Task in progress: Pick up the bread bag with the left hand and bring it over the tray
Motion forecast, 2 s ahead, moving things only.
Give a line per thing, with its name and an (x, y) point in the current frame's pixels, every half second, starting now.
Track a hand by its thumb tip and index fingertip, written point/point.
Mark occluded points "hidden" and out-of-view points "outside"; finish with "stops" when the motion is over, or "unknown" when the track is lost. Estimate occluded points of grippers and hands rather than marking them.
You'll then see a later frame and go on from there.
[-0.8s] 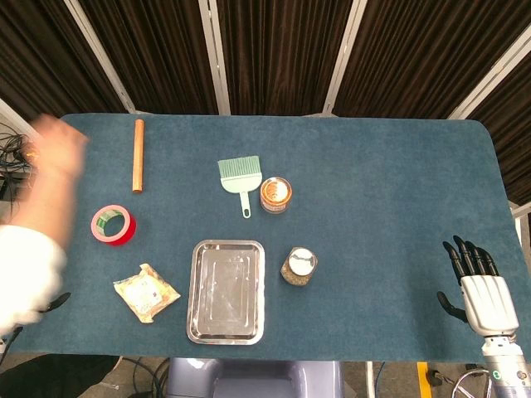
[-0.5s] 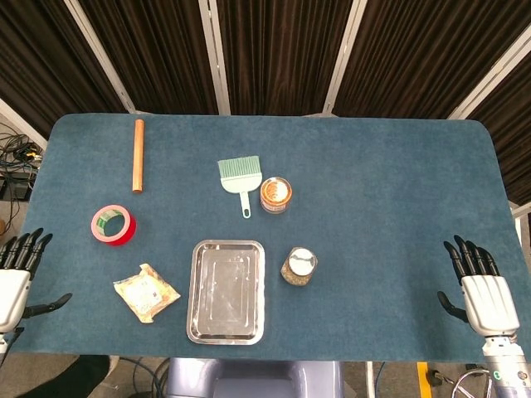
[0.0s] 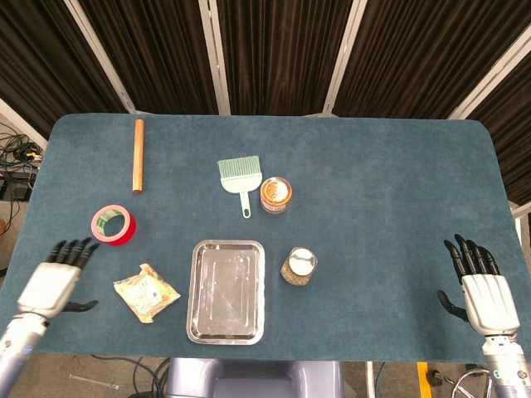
bread bag: (146, 294) (155, 293) (156, 279) (197, 269) (220, 294)
left robot hand: (98, 302)/(98, 244) (150, 306)/(154, 267) (152, 293)/(147, 257) (187, 284)/(186, 246) (189, 289)/(199, 231)

